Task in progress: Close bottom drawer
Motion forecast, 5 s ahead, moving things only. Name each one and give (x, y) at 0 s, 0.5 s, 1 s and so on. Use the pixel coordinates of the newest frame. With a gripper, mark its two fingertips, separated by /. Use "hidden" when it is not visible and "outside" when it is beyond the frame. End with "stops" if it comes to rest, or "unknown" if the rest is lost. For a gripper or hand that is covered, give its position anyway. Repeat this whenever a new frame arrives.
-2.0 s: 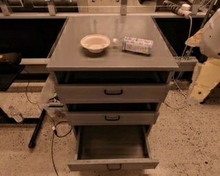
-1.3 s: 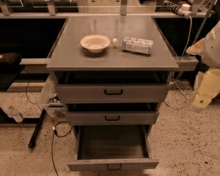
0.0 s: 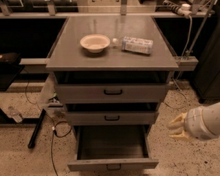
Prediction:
robot gripper with yellow fingers: (167, 127)/(169, 135) (167, 128)/(169, 133) (163, 130)/(165, 135) (158, 138)/(160, 141) (156, 142)/(157, 145) (155, 144)/(156, 148) (154, 147)/(155, 151) (151, 155)/(152, 158) (148, 159)/(149, 162) (146, 162)/(146, 165) (142, 166)/(142, 168)

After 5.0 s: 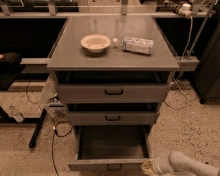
grey drawer with black handle: (113, 148) (113, 148) (113, 148) (113, 148) (113, 148) (113, 142) (113, 135) (113, 132) (112, 129) stops
robot gripper with yellow fingers: (142, 166)/(142, 168) (138, 169)/(139, 172) (137, 171)/(138, 173) (137, 170)/(138, 174) (138, 167)/(139, 175) (140, 160)/(140, 175) (139, 155)/(138, 170) (137, 155)/(136, 167) (135, 153)/(134, 161) (134, 149)/(134, 153) (135, 146)/(134, 152)

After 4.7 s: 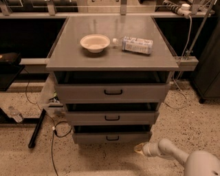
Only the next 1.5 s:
robot gripper with yellow fingers: (134, 148)/(134, 150) (135, 145)/(133, 154) (135, 141)/(132, 156) (134, 137)/(130, 157)

